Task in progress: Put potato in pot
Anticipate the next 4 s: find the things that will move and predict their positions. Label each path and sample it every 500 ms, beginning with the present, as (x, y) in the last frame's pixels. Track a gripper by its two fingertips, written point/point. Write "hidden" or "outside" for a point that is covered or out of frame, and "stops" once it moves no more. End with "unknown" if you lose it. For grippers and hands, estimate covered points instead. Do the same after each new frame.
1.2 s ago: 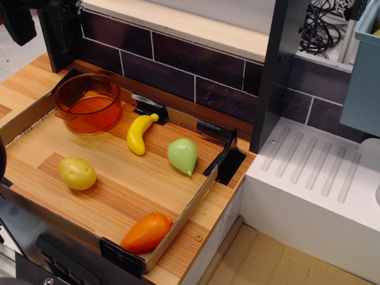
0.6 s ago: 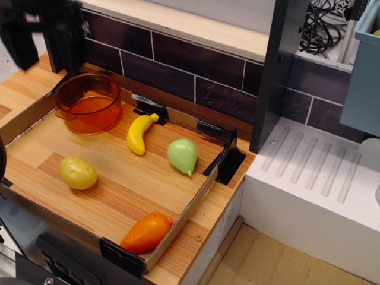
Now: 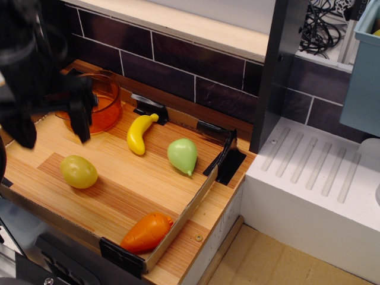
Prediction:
yellow toy potato: (79, 172) (78, 173) (79, 172) (76, 169) (72, 165) (69, 87) (72, 75) (75, 95) (81, 111)
black robot gripper: (30, 147)/(85, 142) (39, 171)/(92, 162) (42, 184)/(94, 176) (47, 180)/(93, 172) (53, 176)/(91, 169) (50, 99)/(88, 89) (51, 76)/(87, 66) (49, 75)/(91, 63) (47, 76)/(98, 65)

